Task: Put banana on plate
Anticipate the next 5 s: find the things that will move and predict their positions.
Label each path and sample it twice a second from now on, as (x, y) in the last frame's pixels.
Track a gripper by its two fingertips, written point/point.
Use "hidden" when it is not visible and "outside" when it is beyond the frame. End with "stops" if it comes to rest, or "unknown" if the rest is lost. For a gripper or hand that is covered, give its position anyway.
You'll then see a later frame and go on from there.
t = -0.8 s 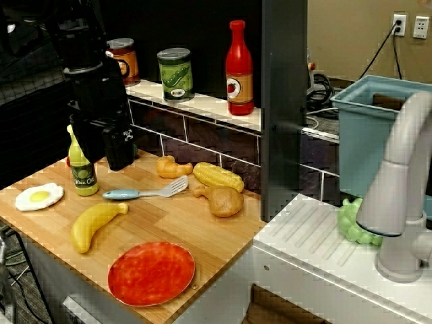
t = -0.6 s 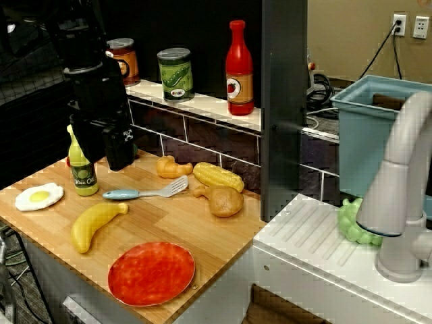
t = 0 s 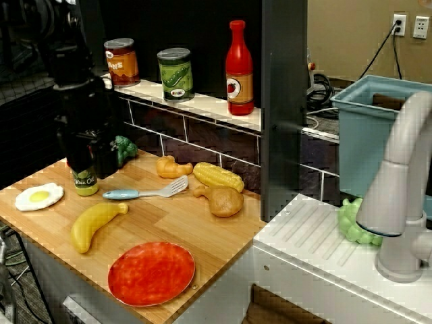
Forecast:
yellow banana: (94, 221) (94, 221) (94, 221) (94, 221) (94, 221) (94, 221) (97, 222) (96, 219) (90, 213) (94, 215) (104, 224)
black robot gripper: (80, 171)/(104, 178) (61, 197)/(87, 201) (67, 203)/(98, 203) (72, 196)/(103, 197) (68, 195)/(97, 196) (72, 206)/(99, 209) (76, 216)/(103, 221) (76, 218)/(100, 224) (72, 214)/(93, 220) (75, 214)/(97, 222) (86, 221)/(108, 230)

